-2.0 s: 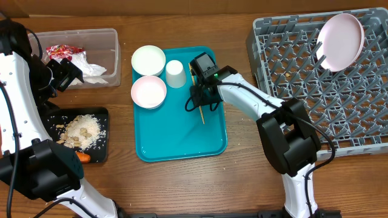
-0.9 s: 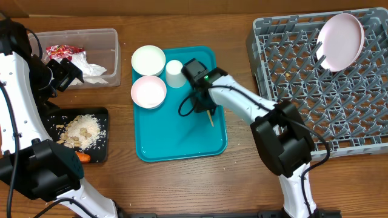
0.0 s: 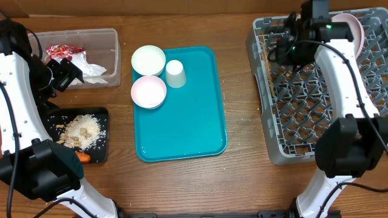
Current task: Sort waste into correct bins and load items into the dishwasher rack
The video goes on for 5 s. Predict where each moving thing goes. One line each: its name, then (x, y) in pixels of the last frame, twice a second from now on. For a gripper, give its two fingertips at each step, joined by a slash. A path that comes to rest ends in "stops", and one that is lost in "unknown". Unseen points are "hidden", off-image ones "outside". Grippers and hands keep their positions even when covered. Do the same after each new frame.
white cup: (175, 74) (175, 74) (175, 74) (175, 74) (175, 74) (200, 63) (292, 49) (316, 63) (310, 75) stops
robot's right gripper: (277, 59)/(282, 60) (241, 55)/(265, 56) (169, 60)/(193, 51) (164, 71)/(188, 62) (165, 74)/(184, 68) (180, 66)/(197, 61) (312, 27)/(333, 33) (313, 50)/(336, 58) (301, 50)/(328, 62) (176, 59)/(202, 55) (143, 94)/(171, 88)

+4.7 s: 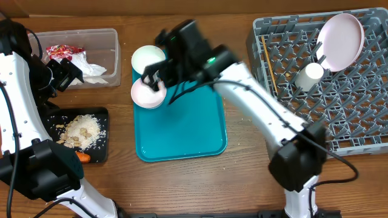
pink bowl: (149, 92) (159, 95) (169, 97) (179, 100) (200, 95) (199, 96) hidden (202, 101) (231, 78) (286, 71) (343, 86)
robot's right gripper: (143, 83)/(168, 73) (151, 88)/(179, 87) (167, 99)/(179, 98) (197, 98)/(209, 97) (199, 74)/(217, 75) (179, 104)/(194, 101) (182, 105)/(192, 103) (189, 107)/(191, 107) (197, 84)/(197, 84) (285, 52)/(286, 52) (351, 77)/(351, 77)

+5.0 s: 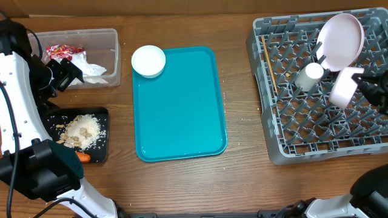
pink bowl: (346, 88) (319, 90) (314, 89) (320, 89) (327, 95) (331, 112) stops
white bowl: (149, 61) (149, 61) (149, 61) (149, 61) (149, 61) (149, 61) (149, 61) (149, 61) (149, 61) (149, 63) (155, 71)
robot's right gripper: (352, 78)/(352, 78) (316, 85)/(316, 85) (315, 86)/(315, 86) (321, 82)/(321, 82) (344, 89)/(349, 96) (343, 96)/(349, 104) (208, 53)/(233, 56) (148, 65)/(169, 67) (153, 67)/(170, 69) (157, 68)/(173, 70) (164, 80)/(183, 81)

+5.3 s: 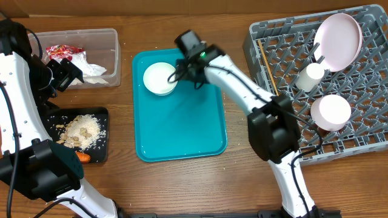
white bowl: (161, 79) (161, 79) (161, 79) (161, 79) hidden (245, 33) (275, 31) (278, 39) (279, 34) (283, 44) (295, 57)
robot's right gripper: (183, 73)/(204, 75) (137, 84)/(154, 74) (142, 95)/(153, 85) (149, 91)/(149, 91) (165, 65)/(166, 65) (269, 22)/(270, 22) (276, 23)/(276, 23) (286, 30)/(286, 30) (282, 24)/(282, 24) (290, 32)/(292, 36) (331, 28)/(335, 36)

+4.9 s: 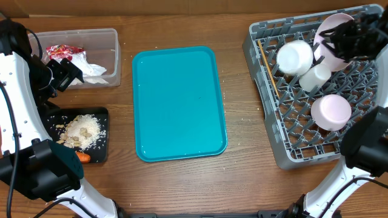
robot's right gripper: (323, 33)/(326, 40) (306, 36)/(307, 36) (302, 54)/(302, 54) (309, 58)/(309, 58) (321, 53)/(321, 53) (297, 94)/(302, 96) (260, 124)/(288, 138) (256, 112)/(282, 125) (262, 118)/(289, 113) (274, 121)/(306, 113) (276, 121)/(307, 118)

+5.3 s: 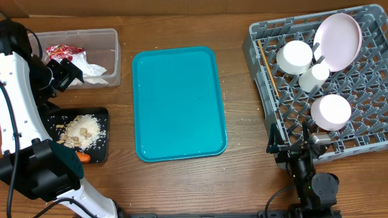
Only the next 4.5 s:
robot's left gripper: (61, 108)/(83, 82) (61, 108)/(83, 82) (60, 109)/(83, 83) (72, 96)/(99, 77) (103, 102)/(134, 99) (107, 126)/(138, 127) (102, 127)/(135, 129) stops

